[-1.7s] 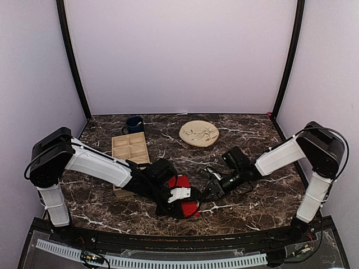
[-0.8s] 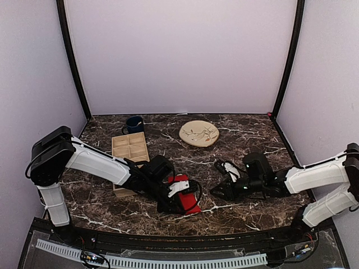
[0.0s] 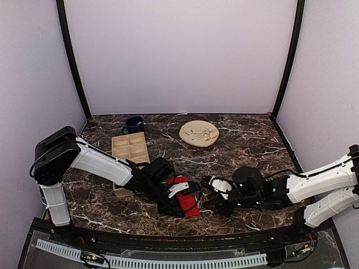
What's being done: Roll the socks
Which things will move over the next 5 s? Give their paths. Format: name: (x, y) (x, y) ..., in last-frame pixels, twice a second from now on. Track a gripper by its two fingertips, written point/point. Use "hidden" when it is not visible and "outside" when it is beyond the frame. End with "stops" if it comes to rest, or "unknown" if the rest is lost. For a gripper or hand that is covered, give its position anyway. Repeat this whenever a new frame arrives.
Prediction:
robot's left gripper: (184, 215)/(184, 216) (183, 216)/(183, 217) (182, 219)/(182, 219) (180, 220)/(181, 220) (180, 220)/(180, 221) (180, 221)/(180, 221) (179, 221)/(179, 222) (178, 221)/(178, 222) (177, 217)/(178, 220) (177, 208)/(179, 212) (174, 201)/(177, 205)
robot's right gripper: (203, 205)/(207, 199) (195, 218)/(198, 210) (191, 220)/(193, 212) (191, 225)/(193, 217) (189, 226)/(190, 218) (189, 227)/(189, 220) (187, 225)/(187, 219) (186, 221)/(186, 218) (185, 219)/(185, 218) stops

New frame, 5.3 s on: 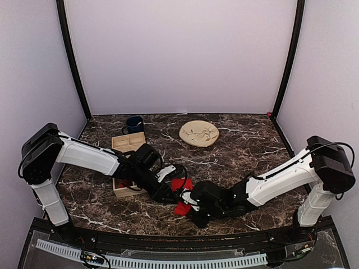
red sock: (183, 197) (191, 195) (192, 192) (190, 193) (191, 197) stops
robot's left gripper: (172, 197)/(176, 202) (171, 193)/(175, 198) (173, 189)/(177, 195) (173, 194)/(175, 200) (179, 204)/(180, 211) (183, 210)/(183, 218) (183, 210)/(183, 219) (183, 213)/(183, 220) (183, 210)/(183, 219) (182, 209)/(182, 217) (182, 213)/(182, 215)
robot's right gripper: (189, 215)/(189, 215) (196, 214)/(196, 213) (190, 207)/(190, 207) (188, 211)/(188, 210) (190, 214)/(190, 214) stops

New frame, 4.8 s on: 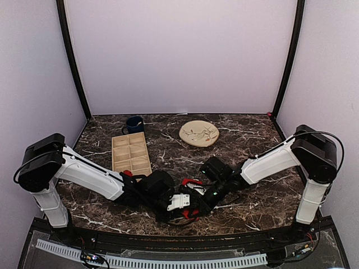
red sock: (191, 198) (191, 198) (189, 198) (189, 198) (188, 198) (188, 200) (188, 203) (187, 205) stops
robot's left gripper: (182, 212)/(182, 215) (183, 214)/(183, 216) (183, 215)/(183, 216) (183, 214)/(183, 216) (182, 214)/(182, 216) (182, 217)/(182, 218) (181, 220)/(181, 221) (179, 222)/(179, 223) stops
robot's right gripper: (189, 217)/(189, 217) (188, 217)/(190, 215) (191, 213)/(194, 211) (196, 209)/(199, 207) (201, 203)/(205, 201) (201, 210)/(205, 205) (199, 219)/(202, 212) (195, 220)/(198, 213) (191, 224)/(194, 215) (189, 225)/(190, 219) (190, 226)/(191, 222)

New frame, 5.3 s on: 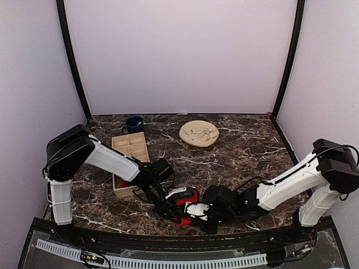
robot's left gripper: (179, 223)/(179, 223) (178, 221)/(177, 223) (176, 217)/(177, 221) (176, 212)/(177, 217) (174, 209)/(176, 212) (170, 204)/(173, 207) (165, 202)/(168, 206) (172, 204)/(174, 212) (178, 207)/(179, 217) (181, 213)/(182, 223) (181, 215)/(181, 222)

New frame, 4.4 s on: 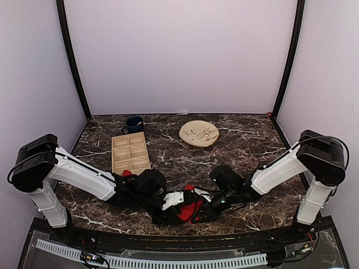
robot's left gripper: (181, 213)/(181, 222) (182, 215)/(182, 222) (183, 218)/(183, 220) (185, 219)/(185, 221) (184, 218)/(184, 220) (184, 218)/(184, 219) (184, 219)/(185, 220) (182, 221)/(182, 221) stops
robot's right gripper: (193, 221)/(193, 221) (193, 222)/(193, 222) (193, 222)/(193, 222) (194, 222)/(196, 220) (199, 217)/(201, 215) (203, 211)/(206, 208) (208, 209)/(212, 203) (201, 219)/(205, 211) (195, 228)/(197, 218) (193, 227)/(195, 218) (193, 225)/(193, 222)

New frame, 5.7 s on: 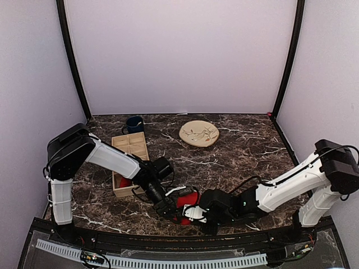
robot's left gripper: (178, 220)/(178, 222) (175, 213)/(176, 217) (173, 212)/(174, 216) (171, 208)/(173, 212) (170, 204)/(172, 210) (172, 205)/(173, 213) (173, 211)/(174, 222) (175, 213)/(175, 224) (176, 214)/(176, 224) (176, 216)/(176, 221) (176, 218)/(176, 221)

